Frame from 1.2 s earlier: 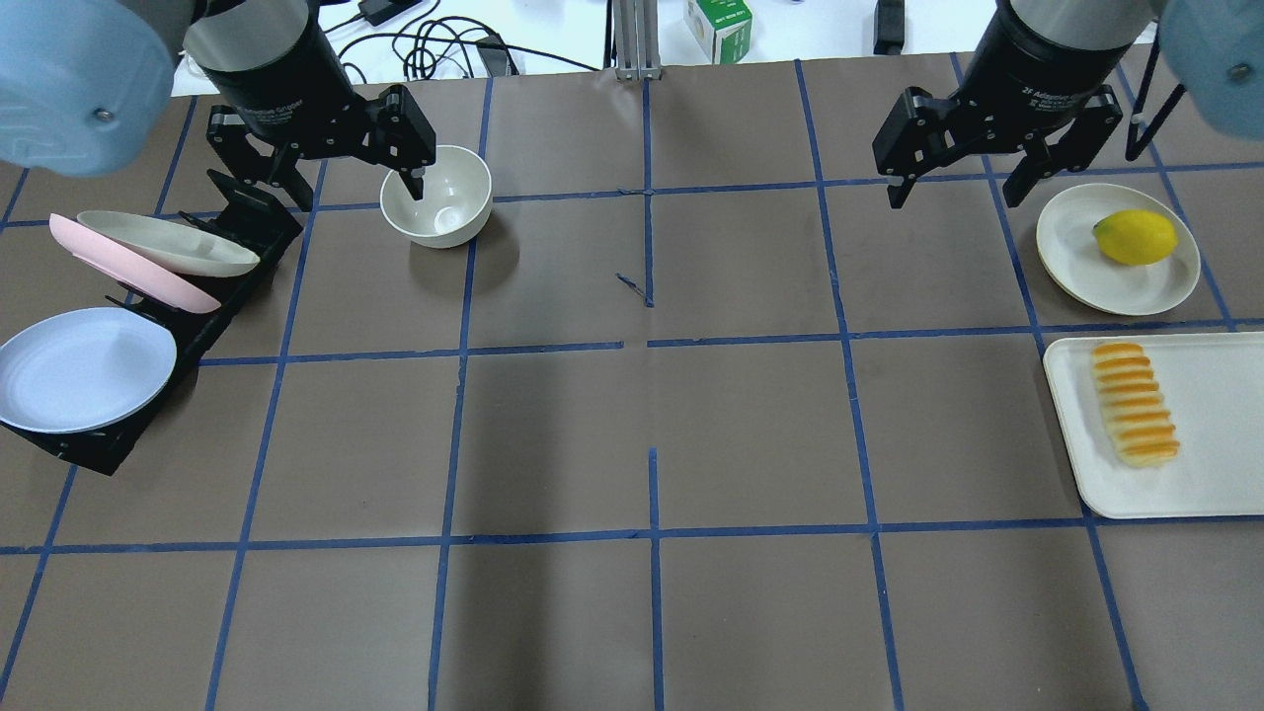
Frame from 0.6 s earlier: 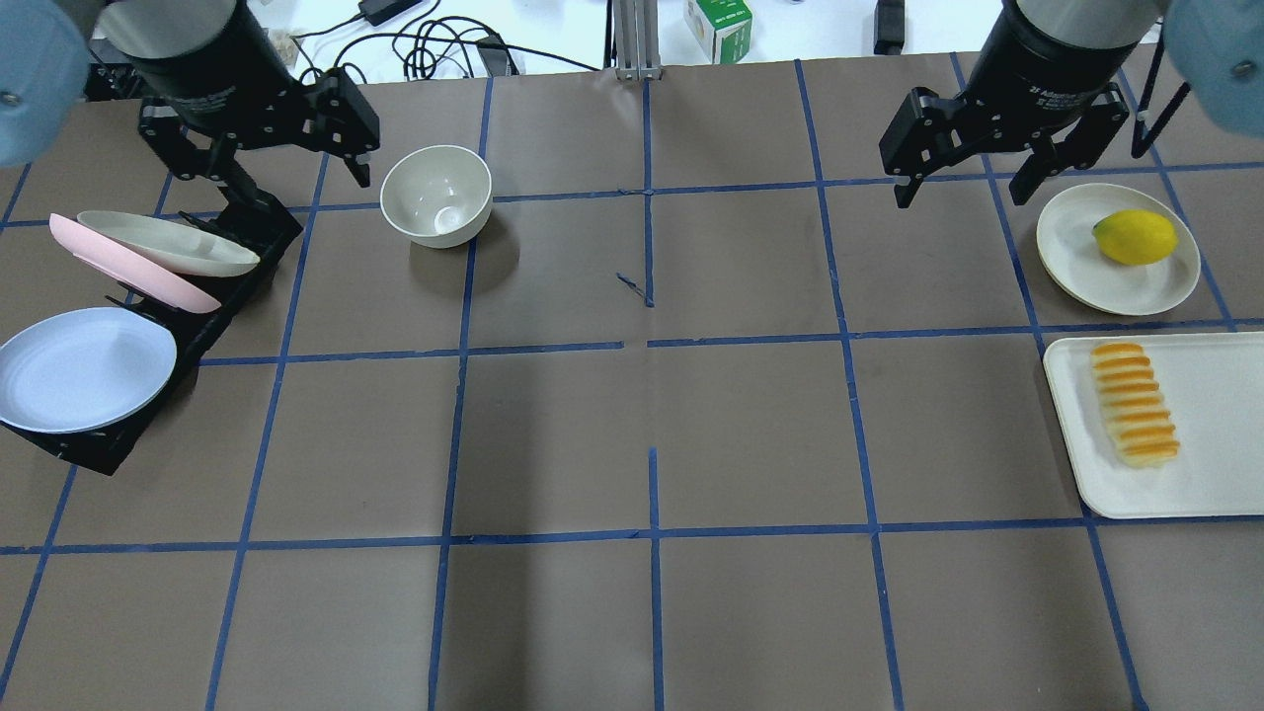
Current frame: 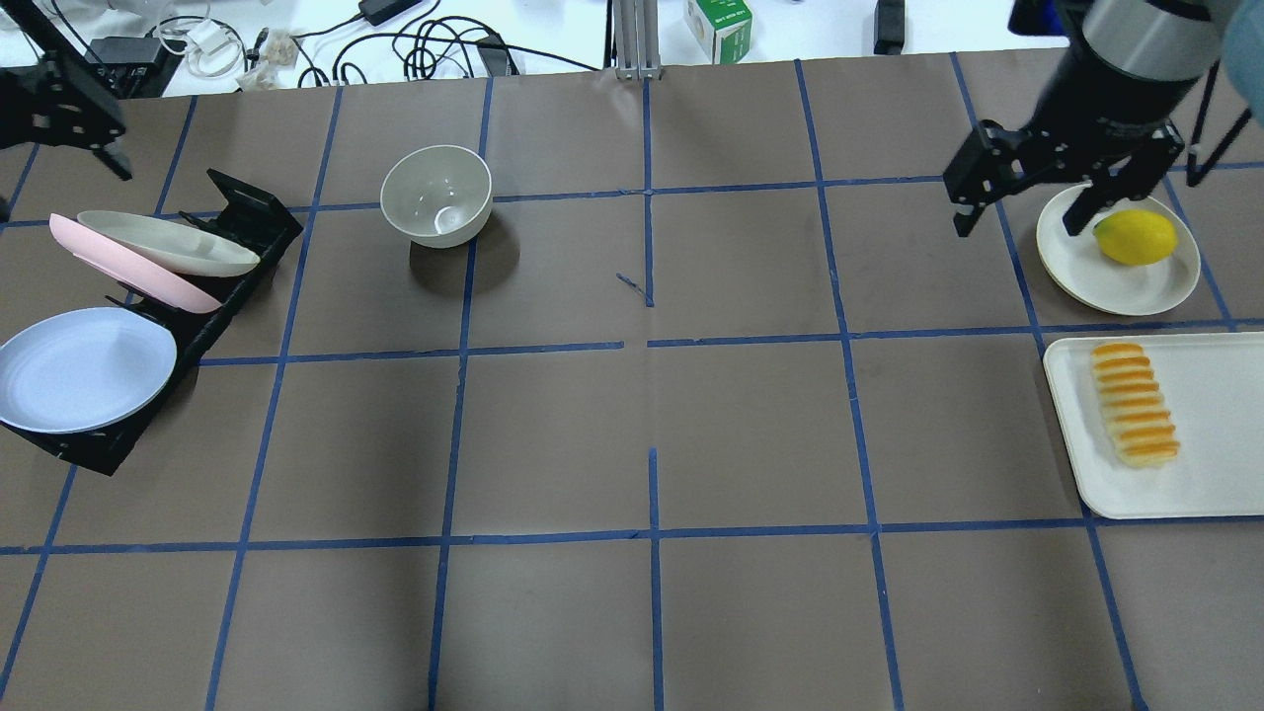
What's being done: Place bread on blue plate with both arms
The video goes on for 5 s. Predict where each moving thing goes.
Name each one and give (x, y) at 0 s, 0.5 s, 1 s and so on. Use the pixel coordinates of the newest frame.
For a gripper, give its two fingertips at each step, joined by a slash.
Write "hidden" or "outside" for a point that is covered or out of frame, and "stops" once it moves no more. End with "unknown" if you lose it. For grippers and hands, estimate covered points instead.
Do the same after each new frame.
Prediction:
blue plate: (83, 369) (83, 369) (83, 369) (83, 369) (78, 370) (69, 371) (26, 373) (7, 346) (137, 284) (338, 249) (532, 273)
ridged golden bread: (1136, 403) (1136, 403) (1136, 403) (1136, 403) (1144, 386) (1158, 361) (1158, 304) (1091, 228) (1020, 206) (963, 201) (925, 207)
robot's left gripper: (10, 219)/(120, 180) outside outside outside outside/(16, 390) outside outside outside outside (261, 285)/(261, 285) (494, 325)/(494, 325)
robot's right gripper: (962, 229)/(1063, 229) (1073, 326)/(1160, 325) (1121, 383)/(1199, 377) (1108, 403)/(1181, 399) (1118, 398)/(1158, 396) (1142, 364)/(1157, 363) (1153, 307)/(1162, 306) (1095, 221)/(1105, 220) (990, 197)/(1000, 197) (964, 195)/(974, 195) (921, 196)/(930, 197)

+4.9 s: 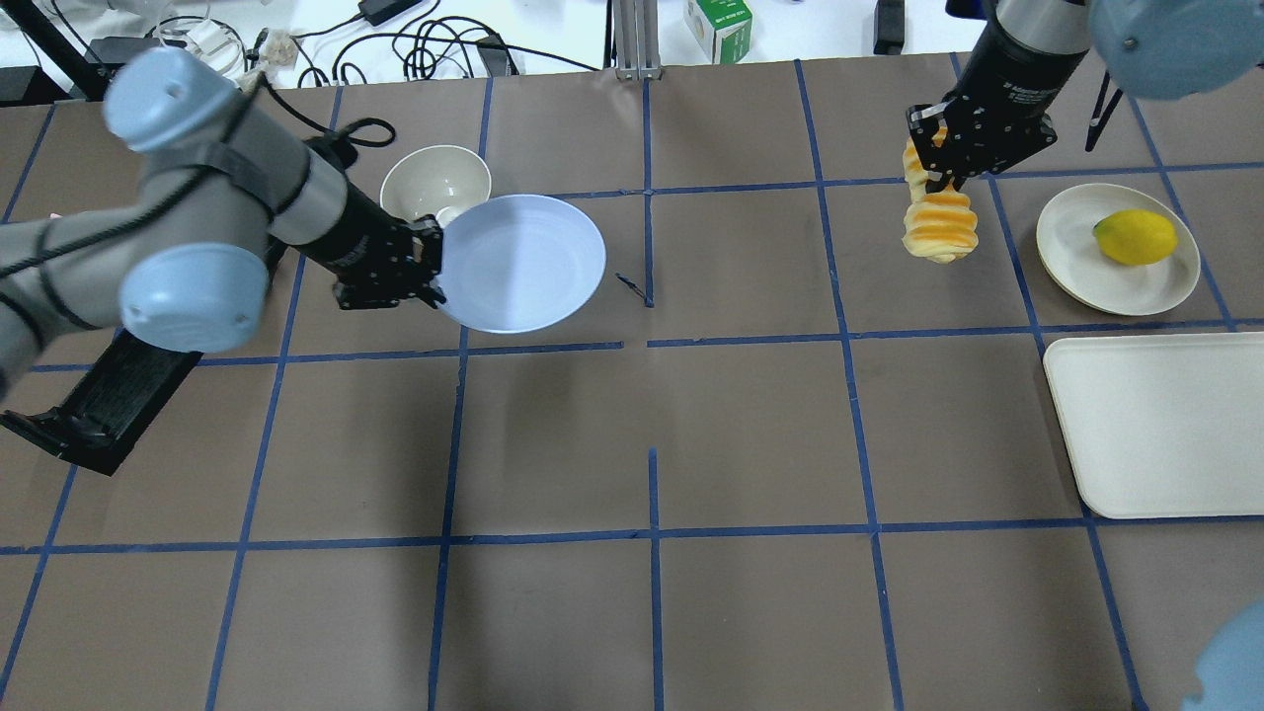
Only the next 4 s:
blue plate: (517, 263) (570, 299) (622, 336) (634, 344) stops
ridged golden bread: (936, 201) (894, 222) (853, 242) (755, 280) (660, 328) (642, 333) stops
robot's left gripper: (444, 305)/(444, 305) (559, 364)/(559, 364) (550, 361)/(576, 344) (438, 268)/(513, 232) (265, 251)/(371, 233) (239, 254)/(350, 238) (238, 255)/(348, 239) (236, 255)/(347, 238) (262, 221)/(366, 202)
robot's right gripper: (932, 195)/(941, 196) (906, 209)/(916, 210) (854, 236)/(863, 237) (755, 269)/(763, 269) (653, 310)/(661, 311) (631, 329)/(655, 332) (657, 273)/(732, 276) (849, 196)/(948, 200) (897, 177)/(1003, 184)

